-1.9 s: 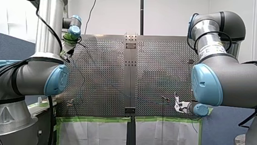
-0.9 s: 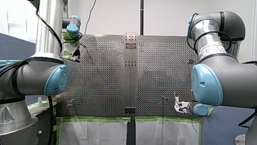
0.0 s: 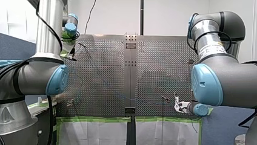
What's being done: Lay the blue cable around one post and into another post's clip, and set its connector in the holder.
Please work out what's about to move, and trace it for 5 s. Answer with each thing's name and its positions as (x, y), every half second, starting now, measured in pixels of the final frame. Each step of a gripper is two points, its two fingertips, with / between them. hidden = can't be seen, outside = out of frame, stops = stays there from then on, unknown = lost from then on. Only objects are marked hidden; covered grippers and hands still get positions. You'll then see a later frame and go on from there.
left gripper: (70, 58)/(75, 57) (69, 53)/(73, 52) (67, 47)/(72, 47) (72, 41)/(75, 40) (76, 35)/(79, 34) (77, 34)/(80, 32) (78, 32)/(81, 31) (77, 34)/(80, 32) stops

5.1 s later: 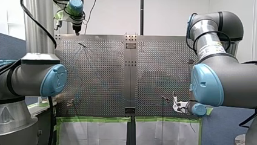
left gripper: (76, 35)/(79, 34) (77, 35)/(79, 34) (77, 35)/(79, 34) (77, 35)/(79, 34) (77, 35)/(80, 34) (77, 36)/(80, 34) (83, 42)/(85, 40) (90, 54)/(93, 52) (97, 69)/(99, 68) (103, 85)/(106, 83) (117, 94)/(119, 90)

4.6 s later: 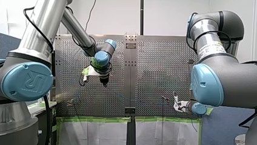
left gripper: (104, 88)/(107, 86) (120, 96)/(122, 91) (136, 104)/(136, 97) (154, 102)/(154, 93) (159, 98)/(160, 90) (161, 97)/(160, 88) (159, 99)/(159, 90) (155, 103)/(155, 95) (151, 105)/(152, 97) (149, 104)/(150, 96) (149, 103)/(149, 96)

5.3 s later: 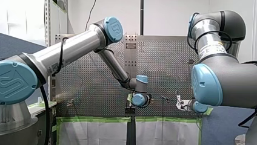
left gripper: (151, 103)/(151, 96) (153, 103)/(153, 98) (151, 105)/(151, 99) (149, 105)/(149, 98) (150, 106)/(149, 100) (148, 104)/(148, 98) (149, 105)/(150, 98) (153, 107)/(154, 99) (156, 104)/(157, 96) stops

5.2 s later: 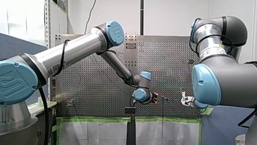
left gripper: (157, 102)/(158, 95) (156, 102)/(157, 94) (155, 100)/(156, 92) (153, 93)/(154, 86) (148, 86)/(148, 79) (143, 82)/(143, 75) (138, 77)/(138, 70) (131, 72)/(131, 65) (122, 69)/(122, 62) (112, 67)/(111, 60) (104, 65)/(102, 58)

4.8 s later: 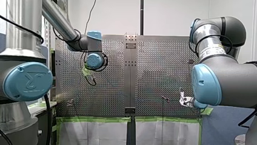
left gripper: (106, 66)/(105, 58) (100, 65)/(99, 58) (95, 64)/(93, 58) (89, 63)/(87, 57) (85, 63)/(83, 58) (81, 61)/(79, 55) (80, 60)/(78, 54) (80, 61)/(78, 55) (82, 64)/(80, 59) stops

